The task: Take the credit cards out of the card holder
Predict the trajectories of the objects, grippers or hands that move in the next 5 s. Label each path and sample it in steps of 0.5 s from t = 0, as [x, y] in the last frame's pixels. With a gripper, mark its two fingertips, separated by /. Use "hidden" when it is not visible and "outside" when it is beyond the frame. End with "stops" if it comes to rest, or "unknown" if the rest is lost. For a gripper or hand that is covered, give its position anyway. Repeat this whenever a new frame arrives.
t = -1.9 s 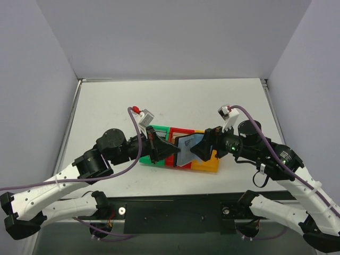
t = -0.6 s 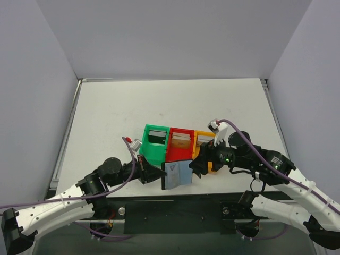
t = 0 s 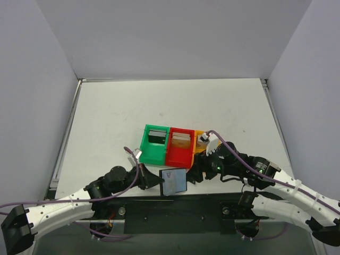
silver credit card: [169, 181] [165, 184] [165, 186] [164, 186] [164, 186] [164, 186] [164, 186] [165, 186] [166, 186] stops
robot's left gripper: [164, 180]/[164, 180] [160, 181]/[160, 181] [159, 184]/[159, 184] [155, 183]/[158, 183] [150, 173]/[155, 172] [157, 184]/[160, 184] [155, 184]/[159, 184] [156, 184]/[160, 183] [157, 184]/[161, 184] [160, 184]/[162, 184] [161, 184]/[162, 184]
robot's right gripper: [187, 174]/[195, 170] [180, 178]/[185, 175] [173, 181]/[176, 180] [179, 186]/[181, 186] [183, 187]/[185, 186] [182, 183]/[188, 181] [171, 182]/[178, 179] [168, 181]/[175, 179] [168, 183]/[174, 181] [170, 184]/[174, 183] [173, 184]/[175, 184]

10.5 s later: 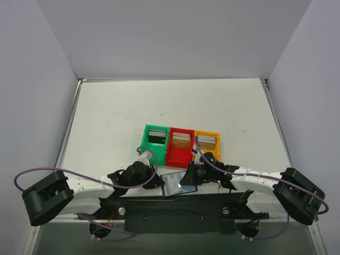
silver credit card: [174, 184] [174, 184] [174, 184] [174, 184] [175, 184] [177, 184] [180, 183] [184, 183] [185, 178] [182, 182] [182, 185]
robot's left gripper: [164, 183]/[164, 183] [164, 183]/[164, 183] [164, 183]/[164, 183] [164, 183]/[164, 183] [164, 183]/[165, 183] [164, 182]/[164, 182] [159, 182]/[161, 182] [155, 180]/[161, 180] [154, 172]/[160, 172] [162, 164]/[166, 168] [171, 173]/[172, 178]
robot's right gripper: [180, 183]/[180, 183] [181, 183]/[181, 183] [179, 184]/[182, 184] [178, 183]/[179, 183] [179, 184]/[179, 184] [182, 183]/[182, 183] [185, 183]/[185, 183] [187, 183]/[187, 183] [188, 177]/[188, 177] [185, 178]/[185, 178] [188, 184]/[188, 184]

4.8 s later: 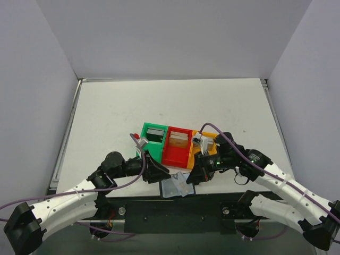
silver credit card: [181, 184] [183, 187] [183, 190] [183, 189] [183, 186] [186, 179] [192, 166] [207, 154] [205, 149] [202, 145] [202, 145]
robot's left gripper: [169, 171]/[171, 175] [173, 175]/[173, 179] [177, 181]/[177, 183] [178, 183]/[178, 183] [177, 178]/[177, 178] [177, 176]/[177, 177] [162, 162]/[163, 165] [163, 164]/[165, 165] stops
robot's right gripper: [187, 182]/[187, 182] [188, 185]/[188, 185] [187, 187]/[187, 187] [186, 187]/[188, 185] [186, 182]/[187, 181] [186, 181]/[186, 181] [195, 164]/[195, 164] [208, 154]/[208, 154] [206, 148]/[206, 148] stops

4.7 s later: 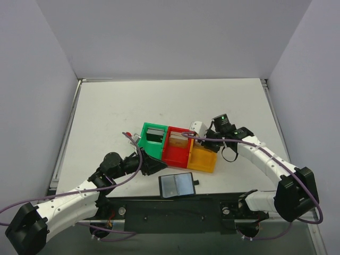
robot's left gripper: [165, 163]/[167, 165] [166, 164]/[167, 165] [166, 164]/[167, 165] [166, 164]/[167, 165] [166, 164]/[168, 165] [163, 165]/[166, 166] [153, 173]/[158, 173] [154, 178]/[156, 177] [158, 182]/[159, 182] [161, 182]/[161, 182] [162, 182]/[162, 182]
robot's right gripper: [205, 147]/[205, 147] [204, 147]/[204, 147] [204, 146]/[204, 146] [205, 146]/[206, 145] [206, 143]/[206, 142] [192, 141]/[193, 139] [174, 191]/[184, 173] [170, 182]/[183, 171] [170, 191]/[179, 182] [169, 192]/[177, 184] [175, 189]/[180, 185]

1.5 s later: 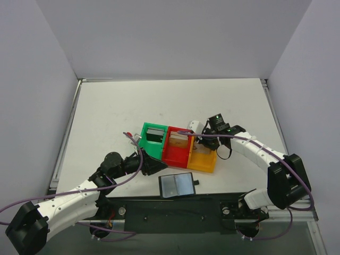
robot's left gripper: [166, 164]/[167, 165] [166, 164]/[168, 165] [163, 165]/[166, 166] [153, 174]/[157, 173] [154, 178]/[157, 177] [158, 182]/[159, 182] [161, 182]/[161, 182] stops
robot's right gripper: [205, 146]/[206, 145] [205, 142]/[206, 141] [191, 143]/[192, 141] [173, 191]/[184, 173] [171, 181]/[184, 171] [170, 191]/[179, 182] [170, 192]/[177, 184] [175, 189]/[180, 185] [174, 192]/[185, 182] [171, 193]/[179, 185] [175, 189]/[177, 187]

